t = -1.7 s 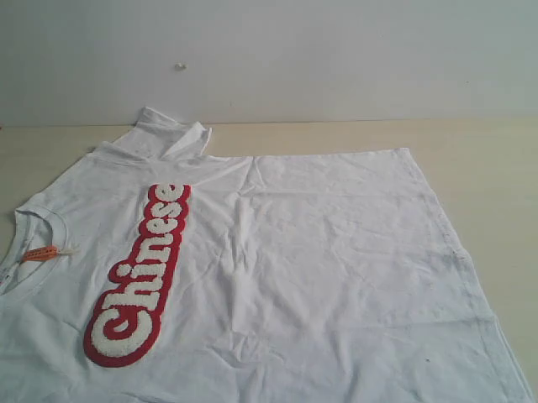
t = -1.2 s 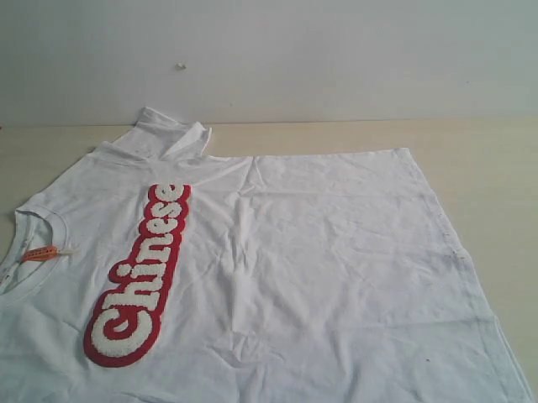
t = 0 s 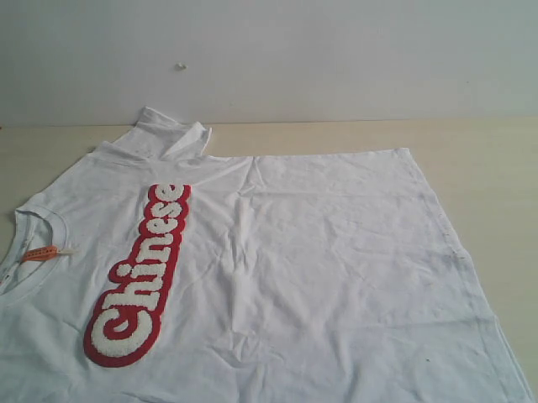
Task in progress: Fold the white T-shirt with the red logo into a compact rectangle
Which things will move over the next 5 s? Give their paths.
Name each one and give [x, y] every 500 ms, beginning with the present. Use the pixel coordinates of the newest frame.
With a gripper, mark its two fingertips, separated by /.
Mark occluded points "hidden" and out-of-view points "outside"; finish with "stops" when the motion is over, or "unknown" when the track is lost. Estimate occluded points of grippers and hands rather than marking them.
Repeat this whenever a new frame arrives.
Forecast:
robot's left gripper: outside outside outside outside [13, 110]/[16, 134] [53, 190]/[48, 252] [70, 212]/[74, 286] [59, 191]/[51, 272] [56, 202]/[29, 285] [71, 222]/[34, 288] [58, 195]/[40, 258]
robot's right gripper: outside outside outside outside [439, 144]/[439, 144] [416, 220]/[418, 168] [363, 206]/[381, 134] [429, 242]/[415, 164] [394, 221]/[391, 145] [392, 247]/[373, 179] [428, 259]/[415, 195]

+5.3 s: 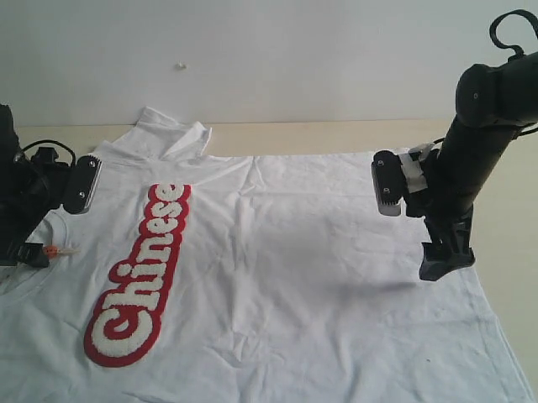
robot's left gripper: [64, 205]/[45, 265] [65, 220]/[39, 280] [63, 222]/[34, 276] [60, 230]/[34, 284] [57, 232]/[32, 285] [58, 231]/[32, 284] [57, 232]/[31, 285] [65, 232]/[44, 284] [68, 232]/[47, 284] [73, 232]/[55, 283] [47, 261]/[46, 264]
robot's right gripper: [425, 278]/[413, 216] [415, 277]/[407, 216] [414, 275]/[406, 214] [414, 276]/[407, 215] [433, 279]/[415, 217] [430, 281]/[414, 225] [430, 286]/[415, 243] [420, 265]/[419, 263] stops

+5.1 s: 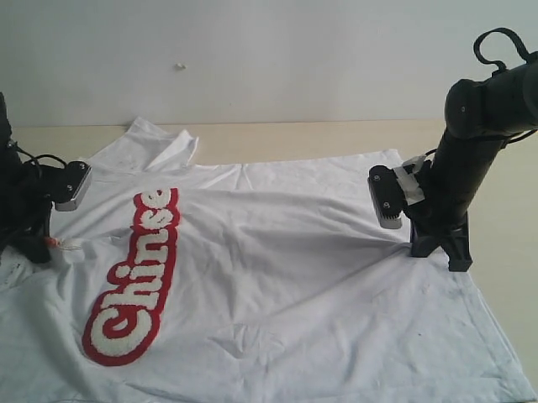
white T-shirt with red logo: [248, 278] [230, 270] [203, 232] [218, 196] [248, 214] [242, 242] [214, 256] [235, 248] [252, 258] [248, 309] [261, 332]
robot's left gripper: [42, 263]/[40, 266] [4, 219]/[2, 222] outside outside outside outside outside outside outside outside outside
robot's right gripper: [419, 263]/[418, 261] [427, 227]/[426, 226] [466, 133]/[466, 131] [522, 83]/[522, 81] outside outside/[536, 118] [471, 168]/[471, 166] [502, 134]/[502, 132] outside outside outside

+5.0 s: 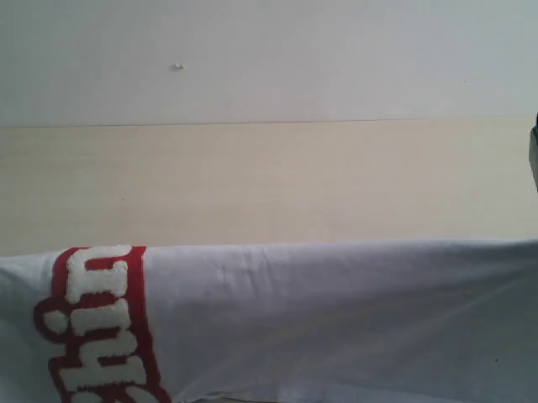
white T-shirt with red logo: [261, 332] [232, 289] [208, 278] [194, 272] [184, 267] [176, 261] [177, 256] [182, 250] [185, 250] stops
robot's left gripper: outside outside [16, 207]/[17, 210] [14, 191]/[27, 207] outside/[22, 164] outside/[20, 177] outside/[11, 168] outside outside outside/[8, 296] [2, 335]/[57, 296]
robot's right gripper: outside [462, 212]/[462, 211] [435, 182]/[435, 181] [428, 229]/[441, 167] [394, 224]/[433, 170] [360, 214]/[360, 214] [364, 230]/[364, 230] [375, 221]/[376, 221] [382, 199]/[382, 199] [382, 194]/[383, 194] [382, 192]/[382, 191]

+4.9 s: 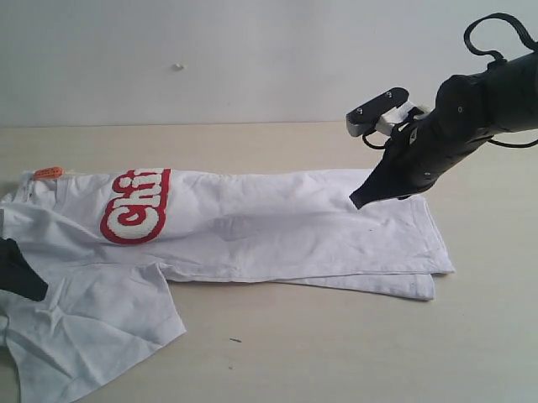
white T-shirt with red logo: [185, 250] [200, 250] [227, 225] [225, 226] [225, 225] [225, 225] [225, 224] [225, 224] [225, 224] [232, 224] [262, 224]
robot's left gripper: outside/[49, 299] [63, 336]/[66, 333] [97, 178]/[97, 174] [88, 206]/[88, 167] [71, 172]/[69, 133] [81, 220]/[81, 219] [148, 183]/[148, 183] [90, 139]/[103, 136] outside/[4, 188] outside/[28, 203] [95, 242]/[112, 223]
robot's right gripper: [382, 192]/[382, 192] [382, 191]/[382, 191] [383, 201]/[383, 200] [385, 209]/[385, 209] [384, 210]/[384, 210] [378, 213]/[379, 213] [377, 217]/[377, 217] [380, 227]/[380, 227] [377, 229]/[377, 228] [377, 217]/[377, 217] [376, 214]/[376, 214]

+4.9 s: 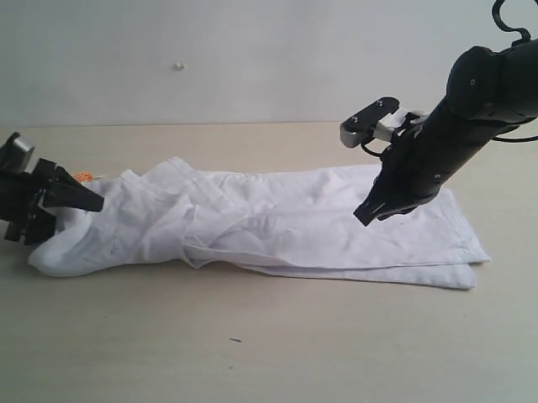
white T-shirt with red logo: [259, 222] [274, 229] [231, 225] [222, 226] [262, 235] [302, 244] [311, 250] [301, 253] [284, 256] [238, 256] [238, 256]
robot's left gripper: [82, 237]/[103, 207] [94, 257]/[97, 255] outside [162, 134]/[166, 130] [332, 198]/[337, 196] [319, 203]/[371, 185] [258, 237]/[283, 239] [260, 252]/[261, 252] [221, 264]/[222, 265] [177, 260]/[182, 259] [170, 211]/[189, 207]
robot's right gripper: [376, 214]/[376, 214] [376, 214]/[376, 214] [375, 227]/[375, 227] [374, 221]/[374, 221] [389, 187]/[390, 187] [399, 166]/[400, 166] [395, 166]/[395, 166] [381, 194]/[382, 194] [379, 229]/[379, 229] [375, 233]/[376, 233] [376, 220]/[377, 220]

